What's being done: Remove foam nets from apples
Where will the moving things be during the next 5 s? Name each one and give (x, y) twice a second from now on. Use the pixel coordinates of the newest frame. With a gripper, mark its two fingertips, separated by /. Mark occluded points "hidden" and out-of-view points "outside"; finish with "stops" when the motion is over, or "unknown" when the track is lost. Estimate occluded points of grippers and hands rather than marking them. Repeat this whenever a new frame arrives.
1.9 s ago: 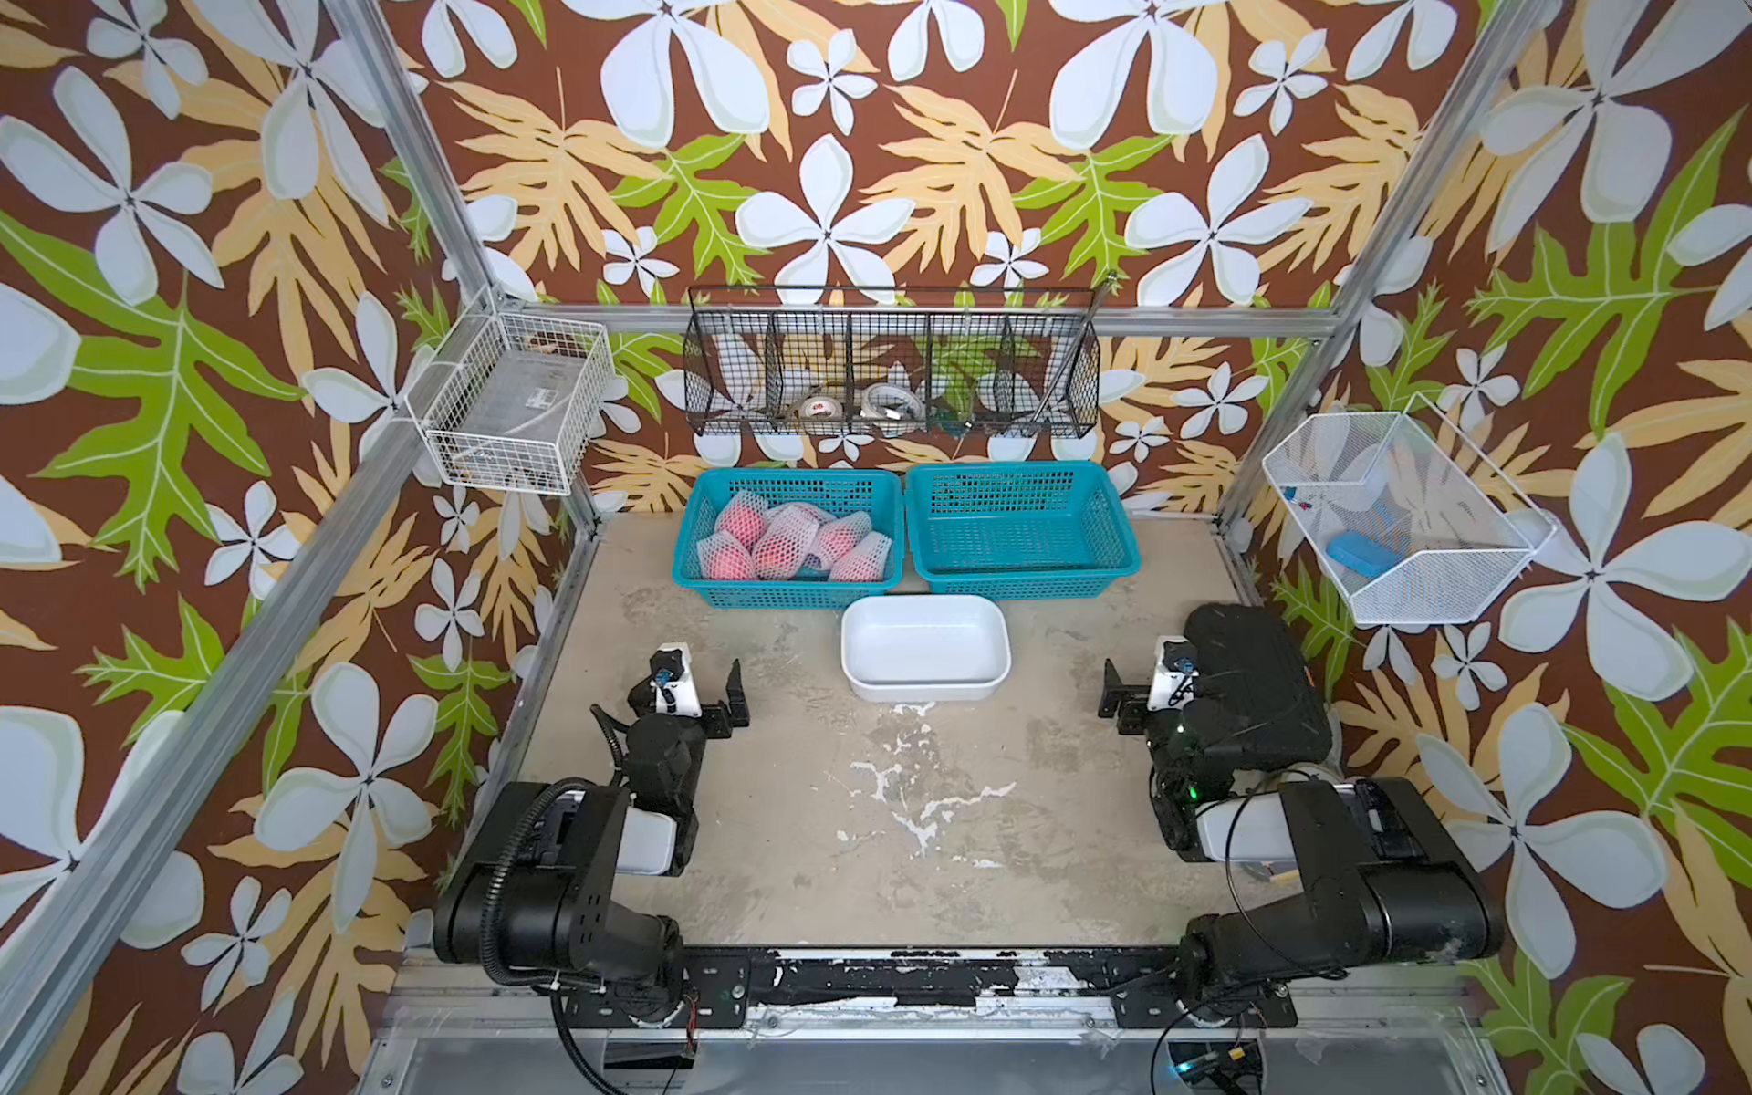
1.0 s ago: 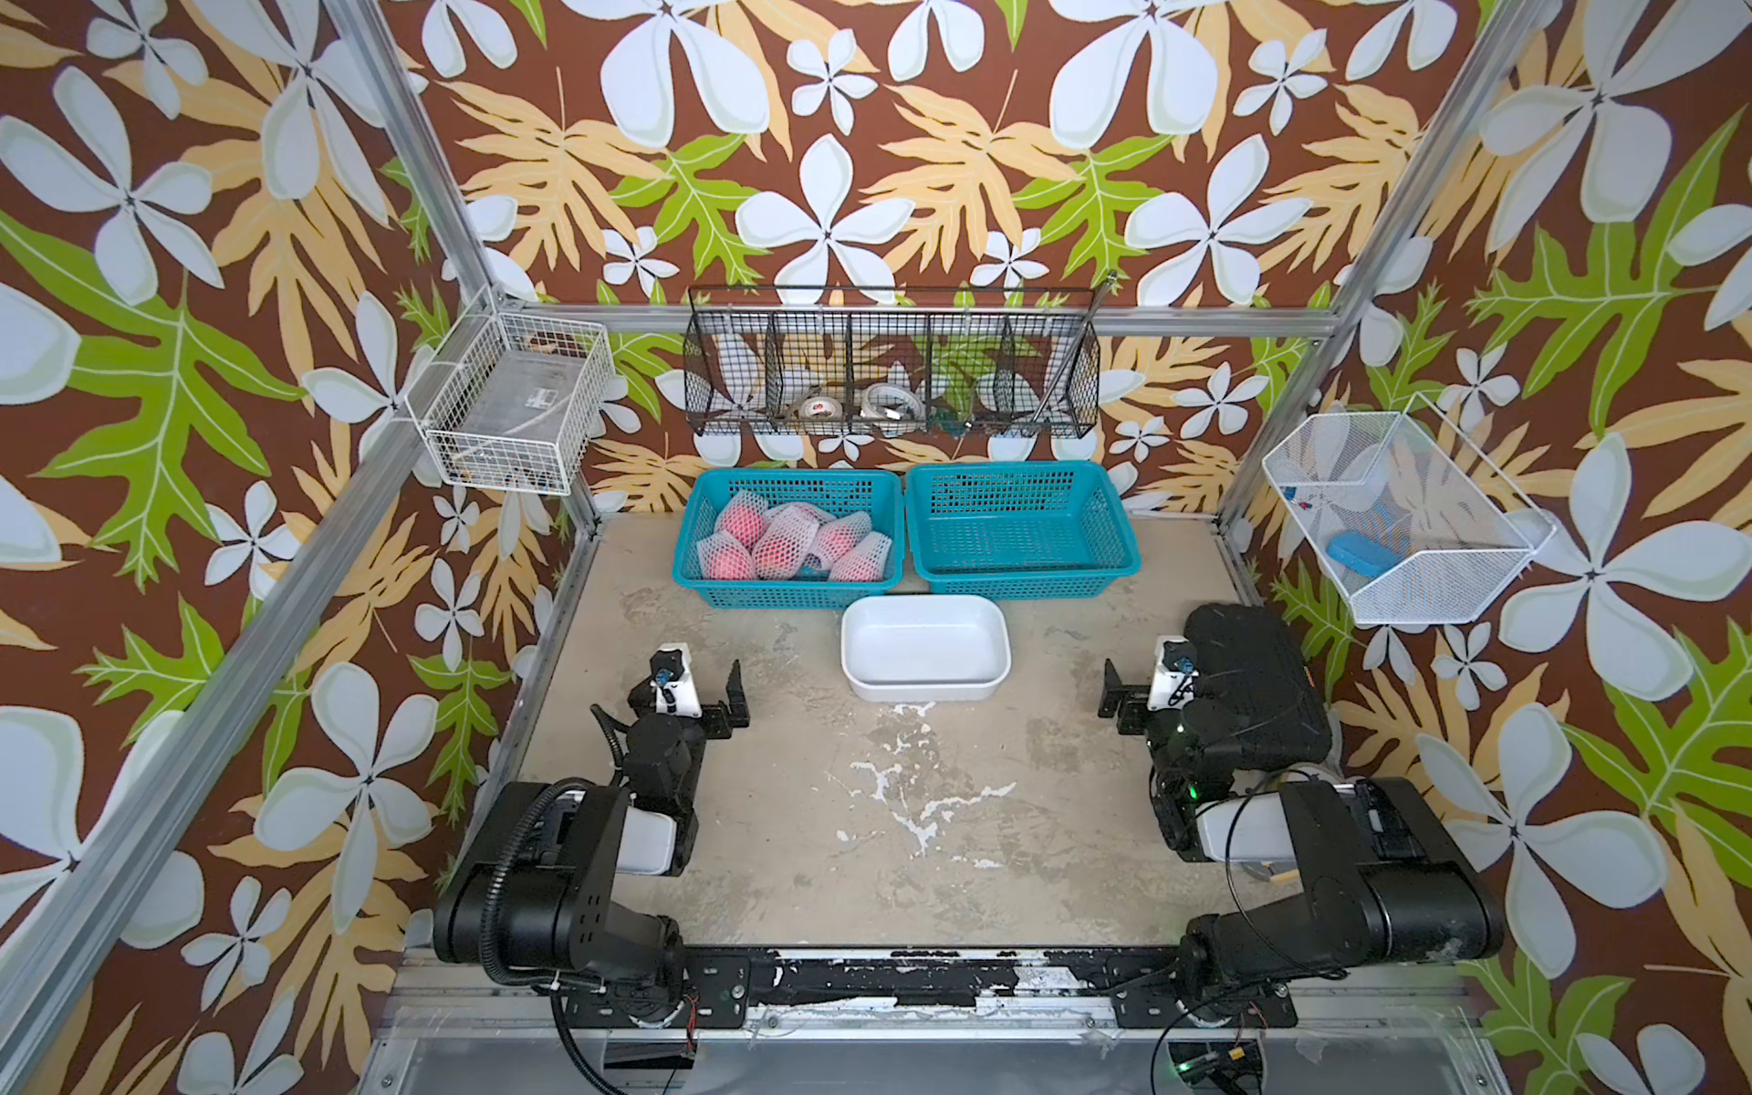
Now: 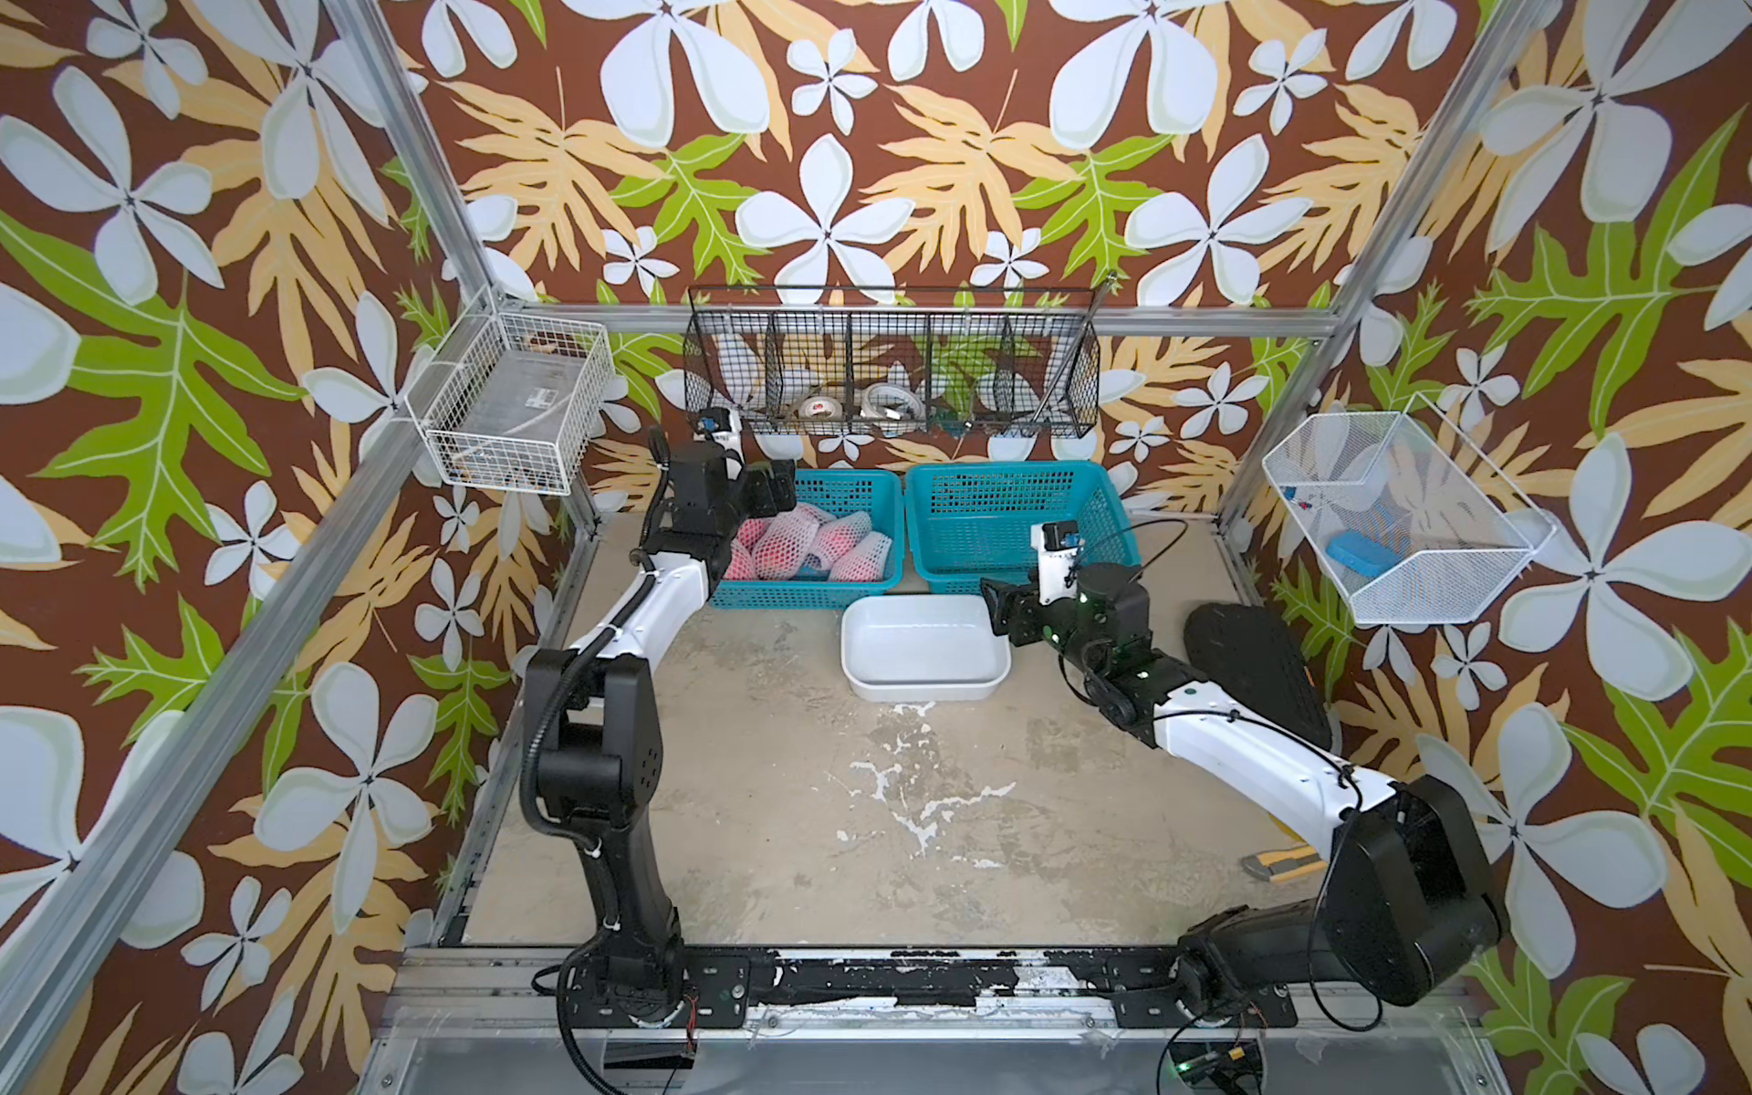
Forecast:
robot's left gripper: (740, 470)/(795, 465) (756, 514)/(811, 517) (762, 536)/(815, 545) (766, 541)/(818, 553) (767, 541)/(819, 554) (769, 541)/(812, 551) (766, 528)/(811, 538) (766, 545)/(819, 557) (768, 547)/(820, 561) (771, 546)/(809, 556) (766, 533)/(806, 542)

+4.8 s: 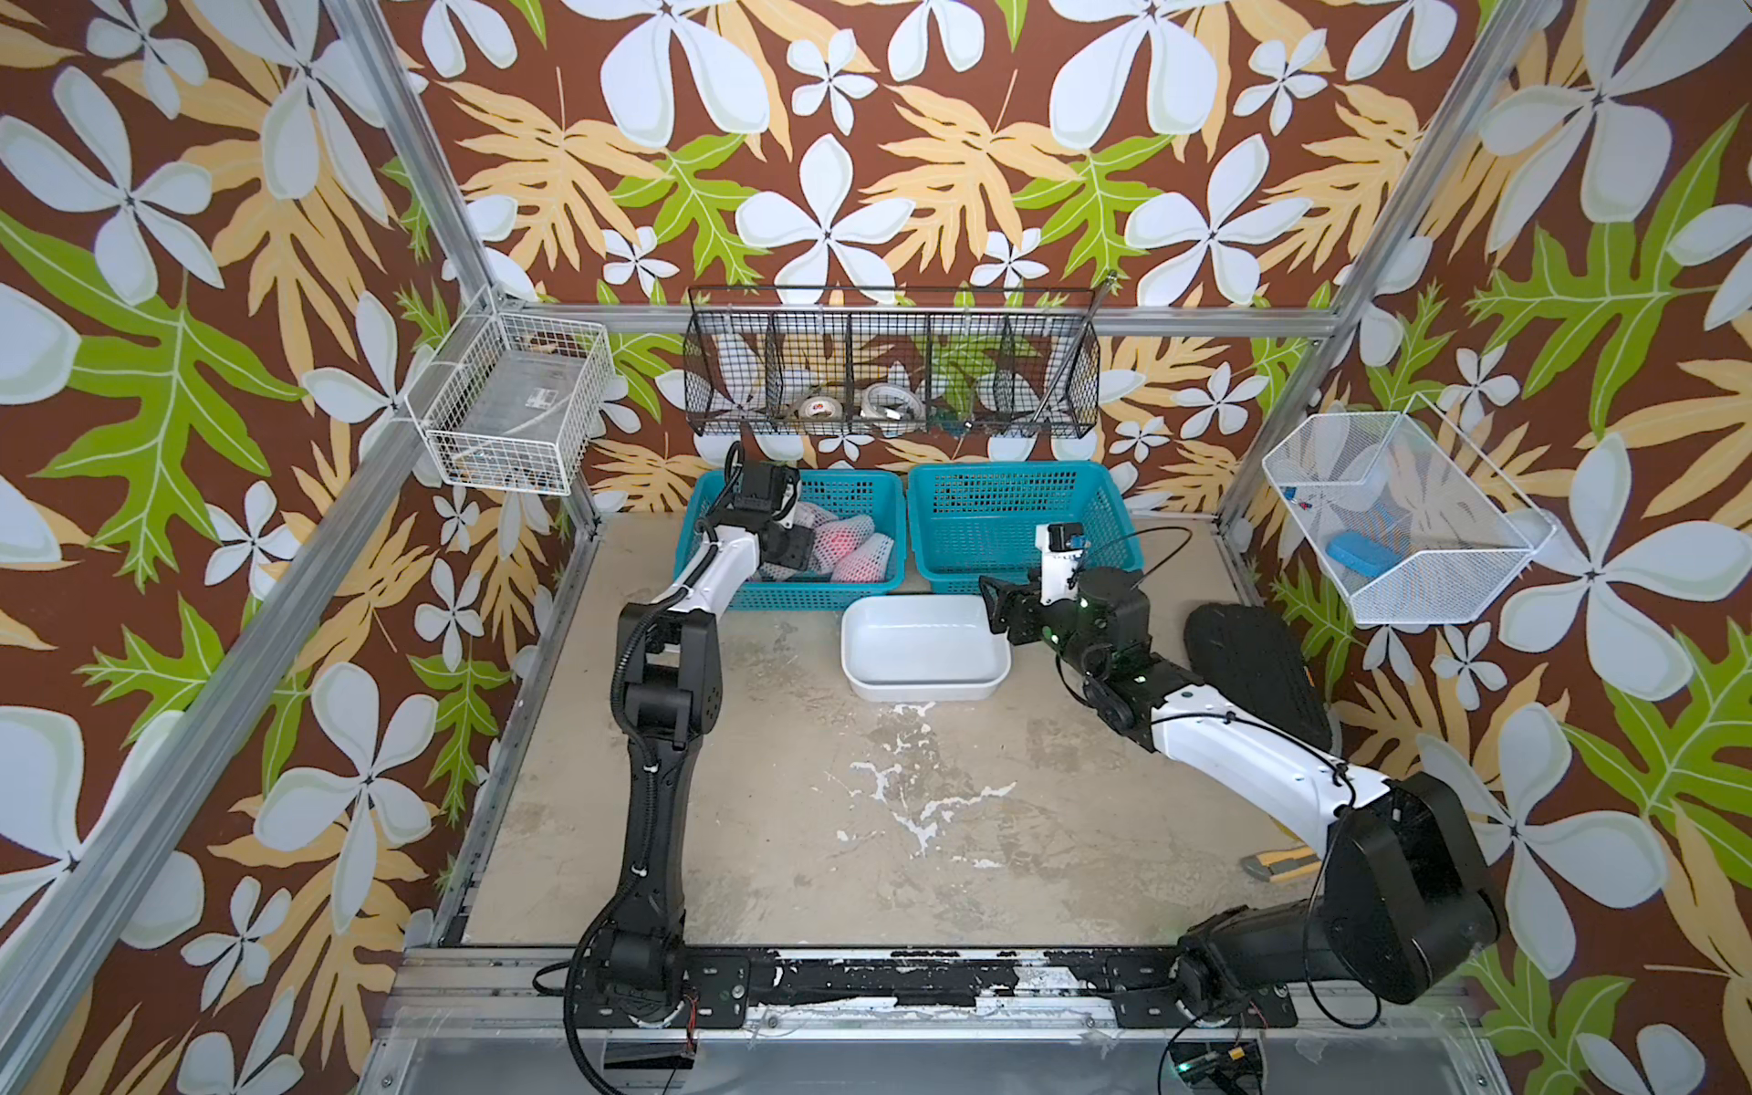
robot's left gripper: (768, 539)/(807, 548) (763, 537)/(804, 547) (758, 552)/(804, 559) (759, 564)/(811, 572) (763, 570)/(808, 578) (769, 574)/(809, 580) (761, 538)/(804, 545) (760, 548)/(807, 554) (759, 561)/(806, 569) stops

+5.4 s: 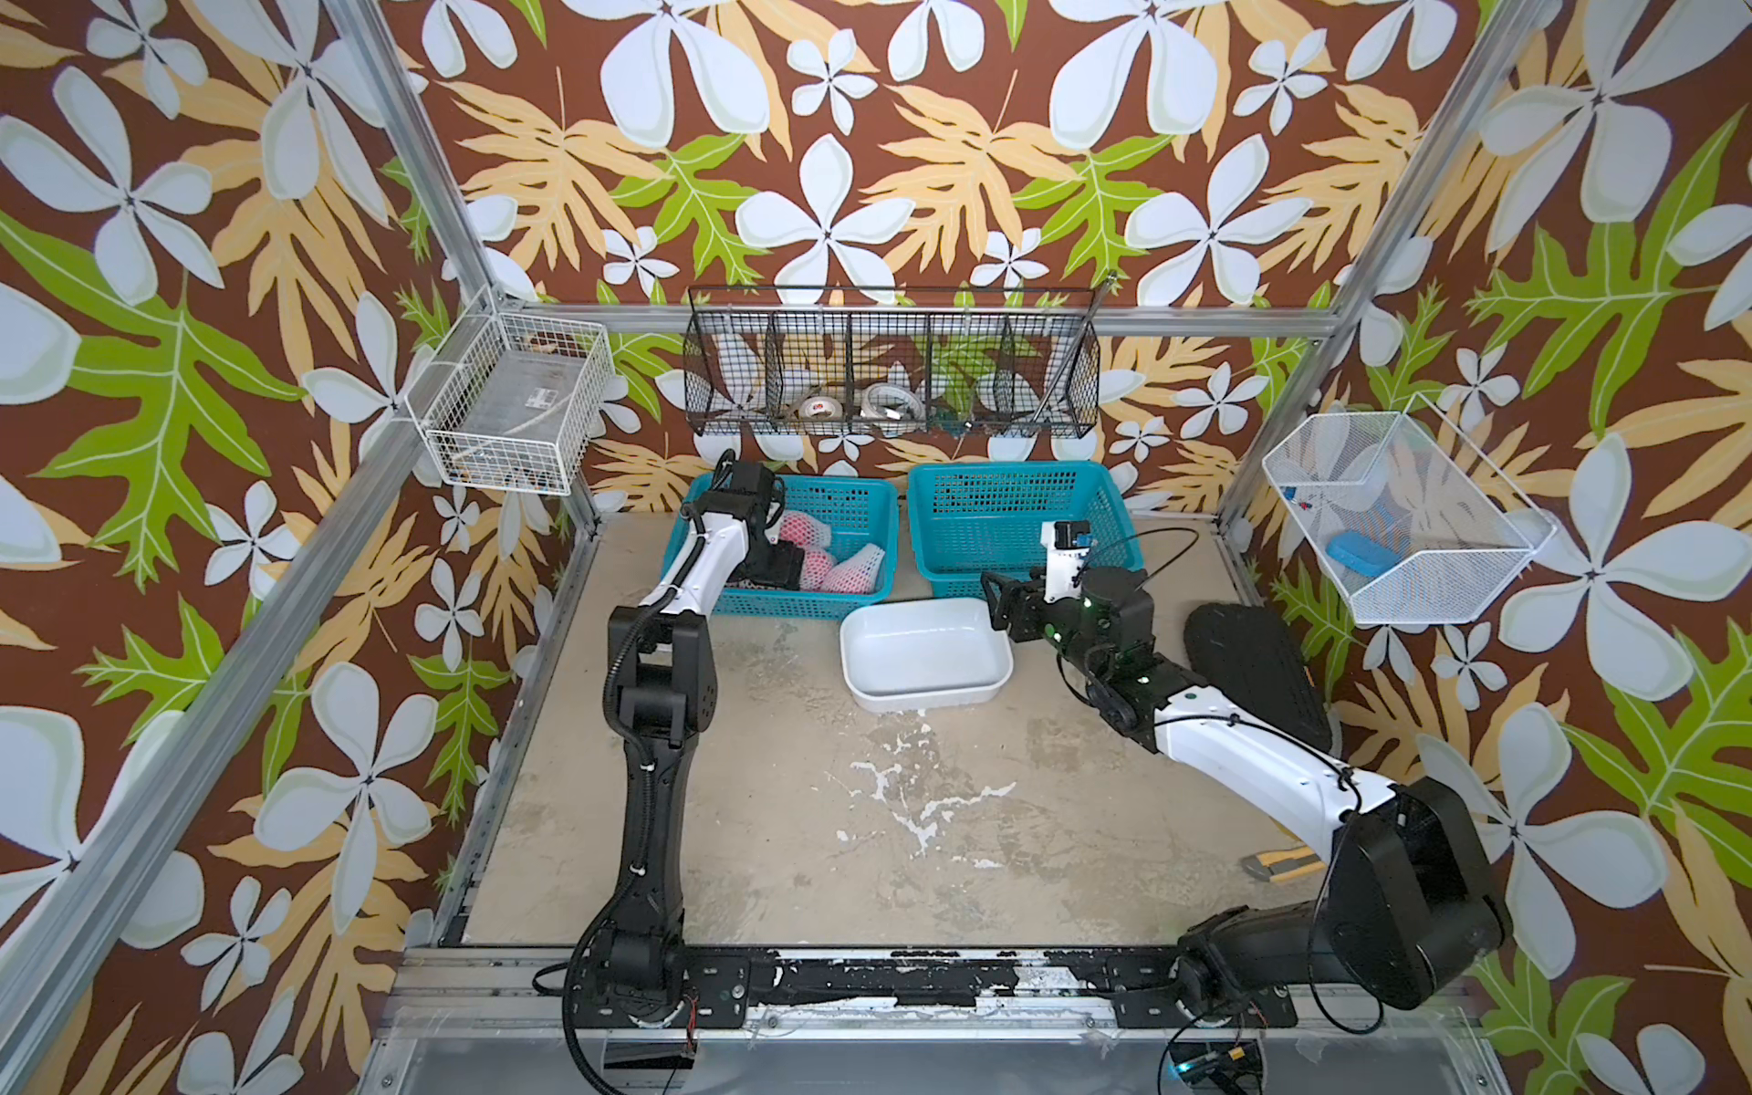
red apple: hidden (761, 564) (761, 566) (761, 569) (759, 568) (756, 567) (763, 585) (785, 632) (824, 745) (883, 745) (902, 753)
white foam net: hidden (761, 564) (761, 566) (761, 569) (759, 568) (756, 567) (764, 586) (788, 634) (824, 745) (883, 745) (902, 752)
robot's left gripper: (753, 576)/(798, 581) (751, 549)/(796, 553) (738, 556)/(789, 560) (741, 561)/(793, 566) (743, 569)/(788, 573) (738, 562)/(781, 565) (729, 544)/(774, 546) (762, 618)/(811, 627) (815, 730)/(859, 755) (876, 726)/(917, 754) (887, 722)/(940, 762)
robot's right gripper: (983, 576)/(1030, 571) (983, 576)/(1031, 571) (983, 576)/(1031, 571) (983, 576)/(1030, 571) (982, 576)/(1030, 571) (983, 576)/(1030, 571) (983, 574)/(1030, 569) (990, 569)/(1037, 565) (1005, 608)/(1053, 605) (1018, 609)/(1068, 607) (1019, 611)/(1070, 609)

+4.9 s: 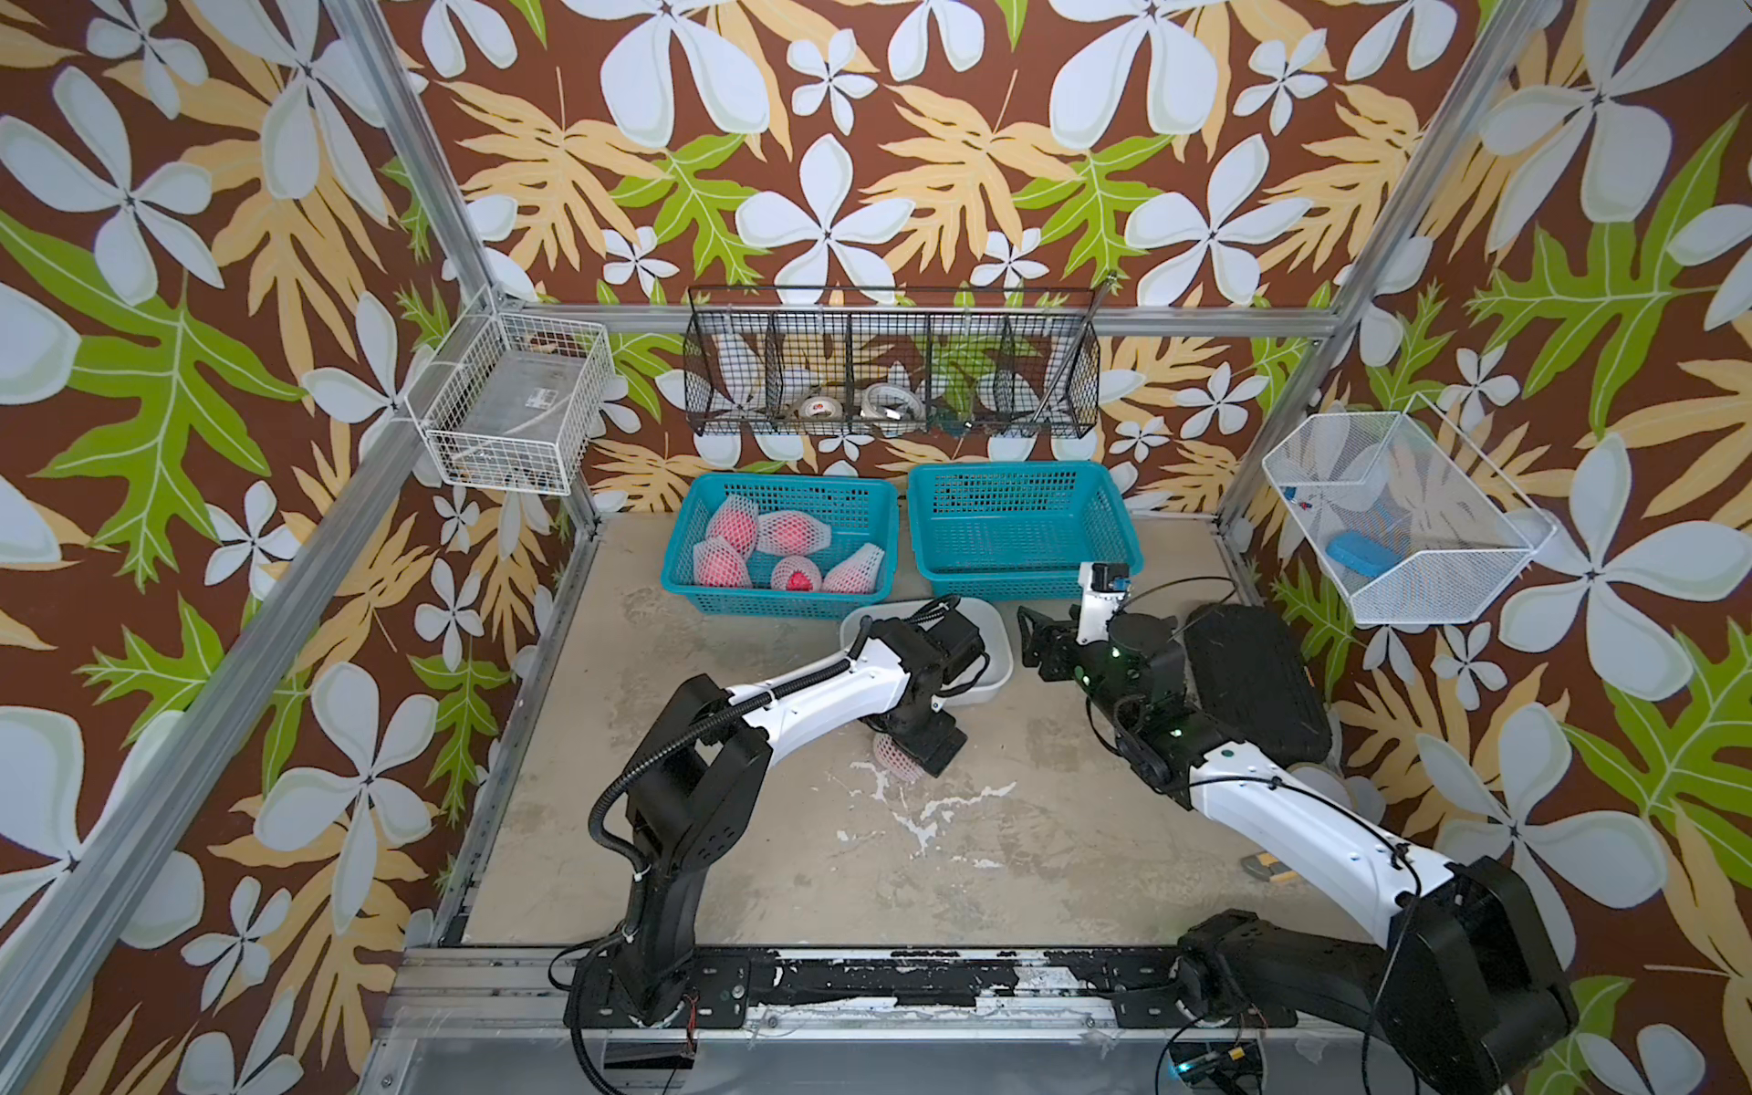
red apple: (901, 753) (906, 753) (905, 751) (903, 750) (912, 723) (912, 723) (904, 715) (930, 730) (923, 779) (923, 780) (910, 773)
white foam net: (901, 753) (906, 750) (905, 749) (903, 747) (912, 720) (912, 720) (902, 712) (929, 724) (923, 773) (919, 777) (902, 770)
robot's left gripper: (886, 726)/(939, 766) (887, 689)/(943, 726) (898, 714)/(922, 729) (908, 716)/(910, 718) (912, 695)/(915, 697) (922, 685)/(925, 687) (920, 685)/(922, 686) (937, 683)/(939, 685) (926, 766)/(928, 768) (915, 749)/(917, 750) (870, 752)/(872, 752)
robot's right gripper: (1020, 611)/(1070, 609) (1018, 611)/(1069, 609) (1017, 612)/(1068, 610) (1019, 610)/(1071, 608) (1021, 611)/(1072, 610) (1019, 609)/(1070, 608) (1017, 611)/(1068, 610) (1014, 613)/(1064, 612) (1007, 644)/(1053, 643) (985, 684)/(1026, 677) (970, 726)/(1005, 718)

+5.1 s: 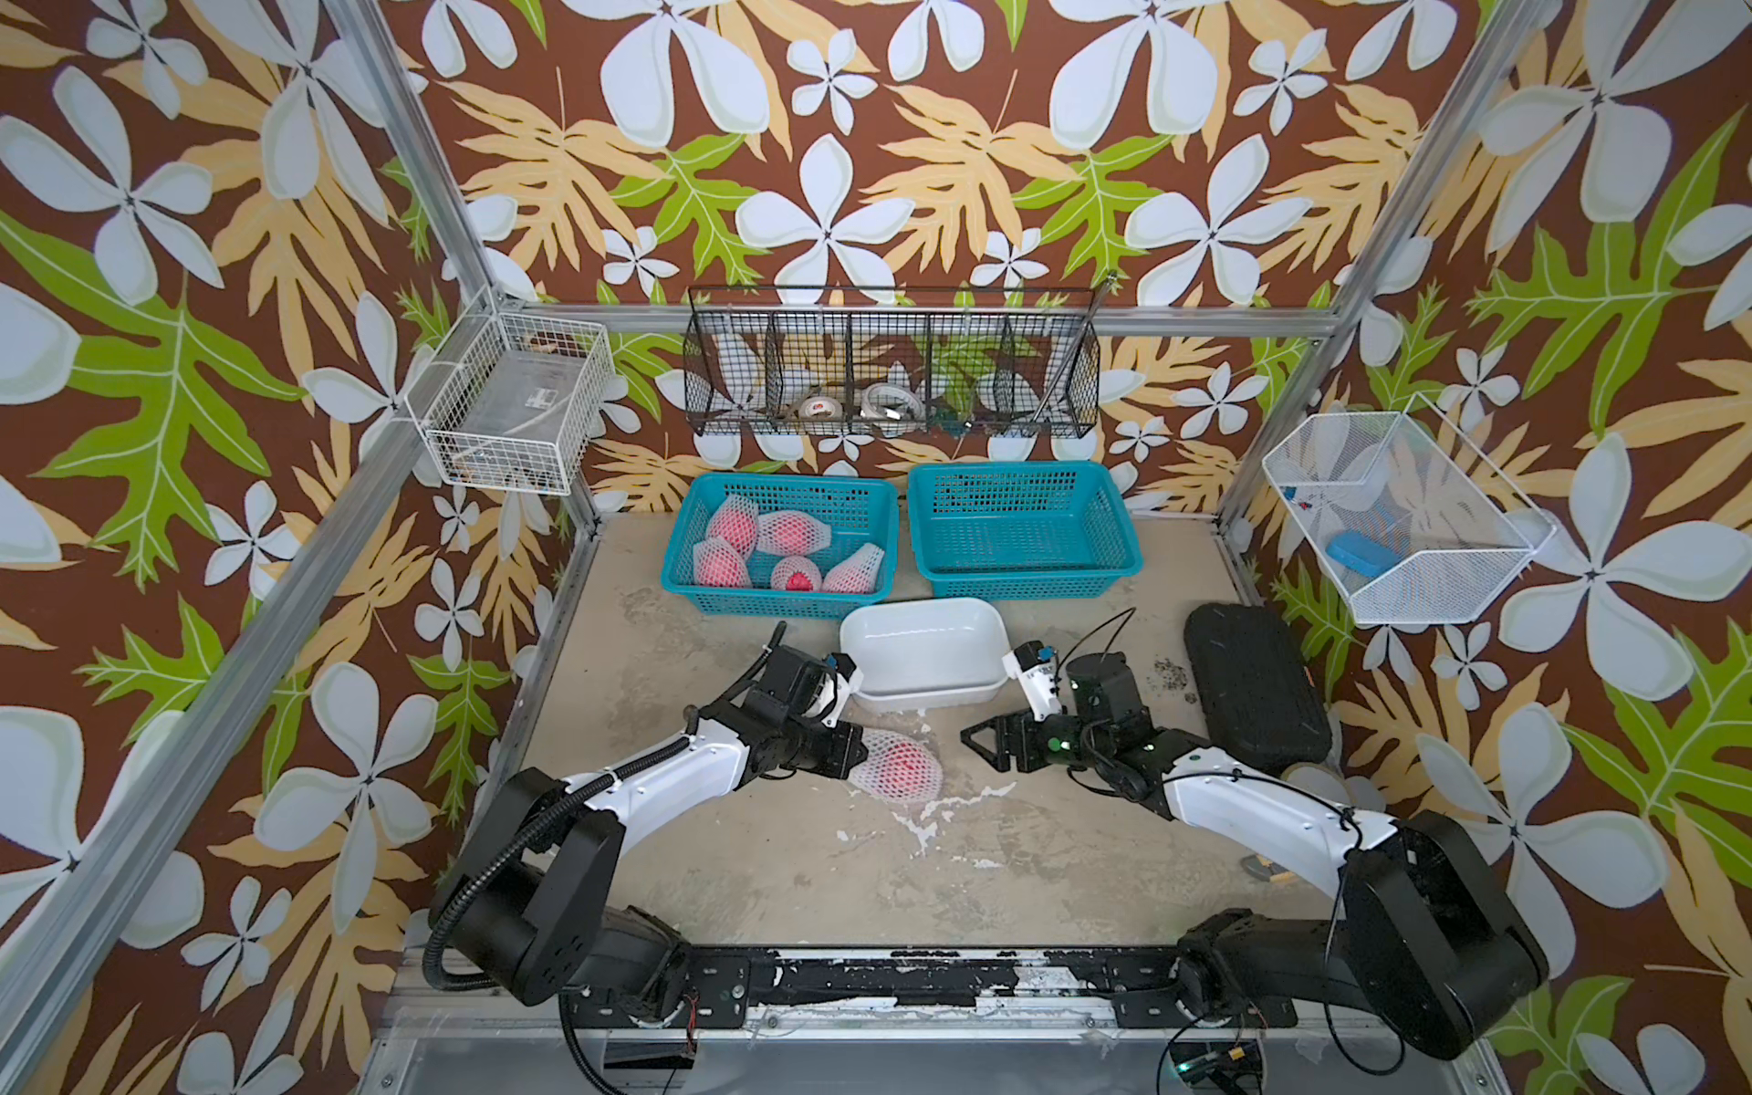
robot's left gripper: (864, 755)/(867, 756) (834, 743)/(868, 749) (803, 729)/(861, 736) (800, 721)/(856, 722) (805, 717)/(860, 717) (808, 715)/(862, 715) (808, 716)/(862, 715) (808, 718)/(862, 718) (809, 714)/(862, 713) stops
robot's right gripper: (961, 738)/(994, 729) (930, 786)/(951, 779) (904, 777)/(921, 773) (903, 767)/(919, 762) (912, 752)/(928, 747) (912, 763)/(928, 757) (922, 776)/(938, 768) (905, 766)/(919, 759) (906, 758)/(908, 757) (912, 733)/(913, 732) (935, 692)/(937, 691)

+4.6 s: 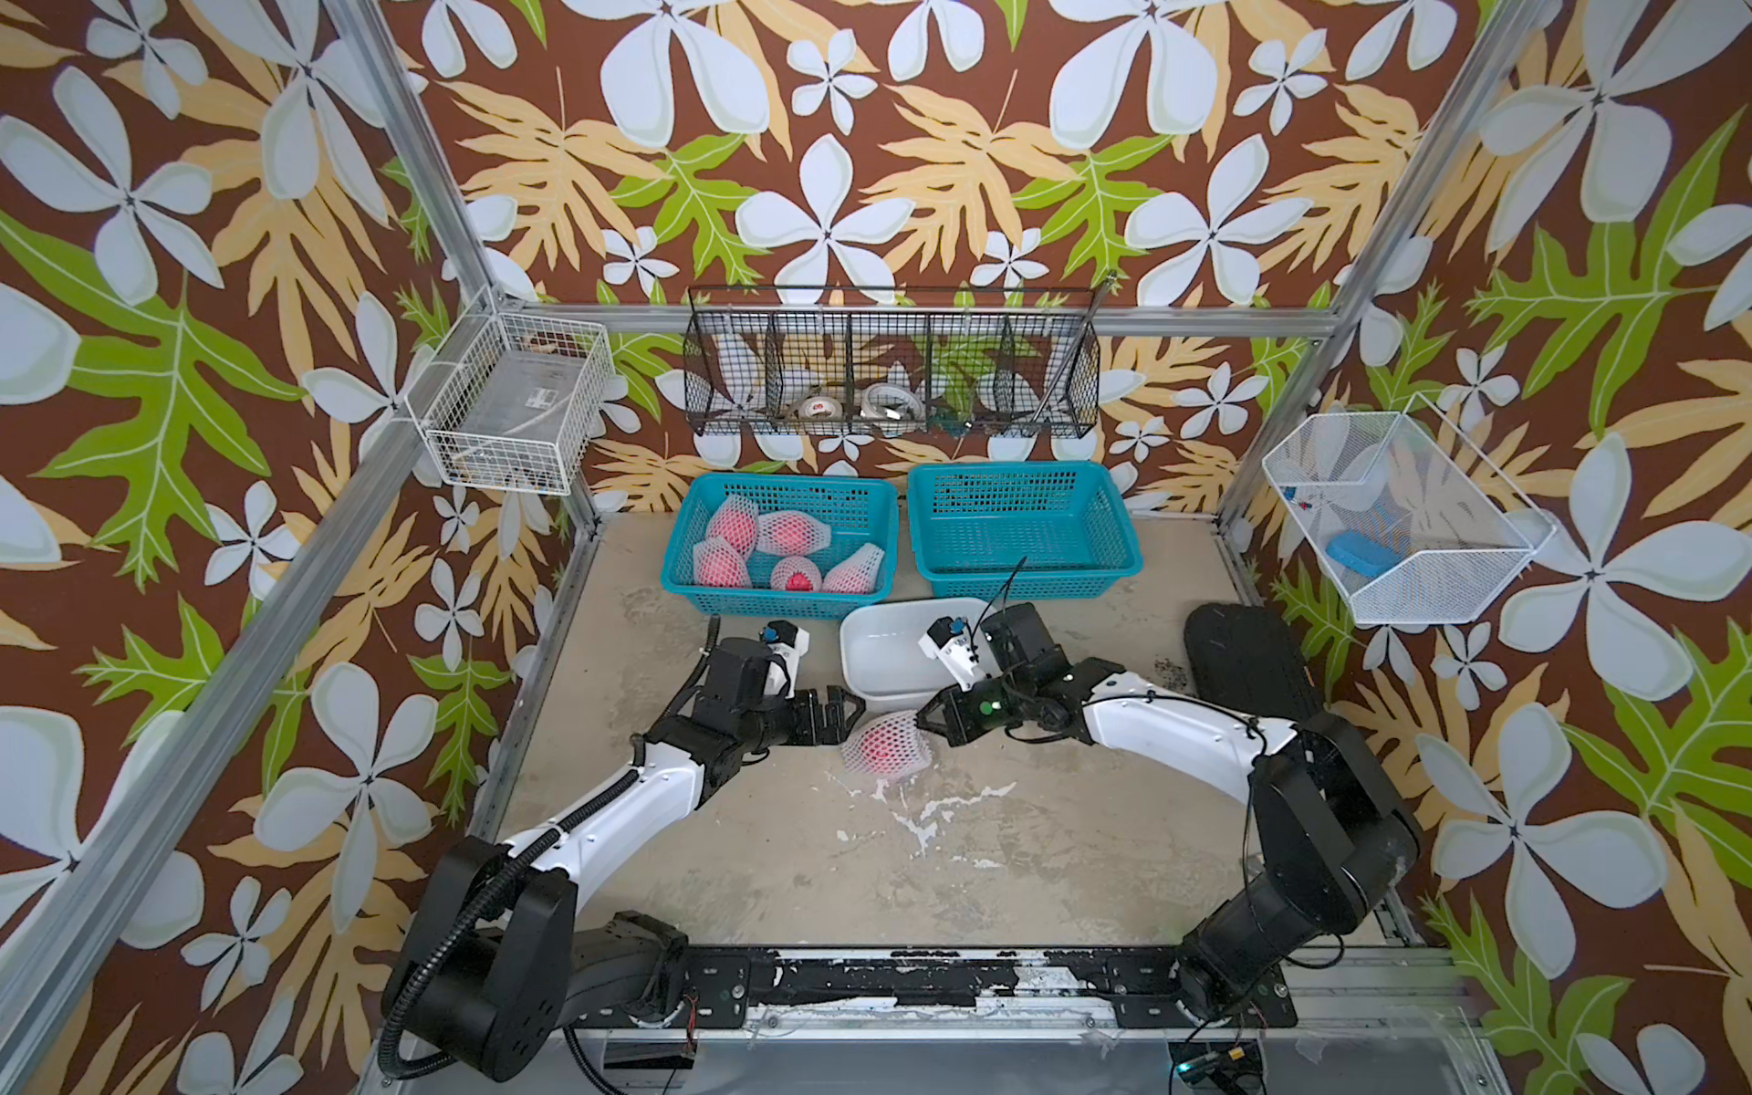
red apple: (887, 747) (914, 739) (933, 732) (939, 728) (936, 727) (925, 724) (902, 730) (895, 753) stops
white foam net: (887, 747) (913, 739) (930, 732) (936, 728) (936, 726) (925, 720) (906, 723) (903, 739) (897, 709) (905, 676) (912, 643)
robot's left gripper: (809, 707)/(863, 706) (812, 704)/(866, 702) (813, 708)/(866, 705) (815, 708)/(868, 705) (816, 703)/(869, 701) (815, 701)/(868, 699) (815, 703)/(868, 701) (814, 704)/(868, 702) (813, 707)/(867, 705) (806, 669)/(862, 671) (805, 681)/(861, 683)
robot's right gripper: (916, 722)/(917, 722) (942, 702)/(943, 701) (942, 711)/(944, 710) (924, 687)/(976, 666) (935, 722)/(966, 710) (940, 681)/(943, 679) (924, 698)/(926, 697) (920, 725)/(922, 724) (899, 678)/(901, 677) (947, 611)/(949, 610) (915, 636)/(930, 637)

